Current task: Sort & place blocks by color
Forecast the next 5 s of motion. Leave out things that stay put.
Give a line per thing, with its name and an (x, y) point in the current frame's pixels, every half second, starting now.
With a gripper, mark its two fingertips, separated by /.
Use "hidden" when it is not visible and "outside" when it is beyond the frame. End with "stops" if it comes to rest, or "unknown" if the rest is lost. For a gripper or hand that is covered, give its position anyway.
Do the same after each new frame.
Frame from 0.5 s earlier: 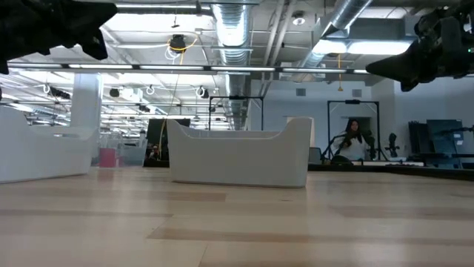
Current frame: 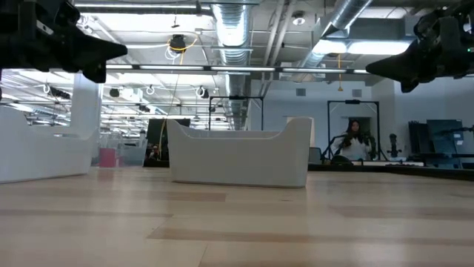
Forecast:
robot's left gripper: (126, 53)/(126, 53) (128, 59)/(128, 59) (128, 60)/(128, 60) (130, 62)/(130, 62) (129, 67)/(129, 67) (128, 76)/(128, 76) stops

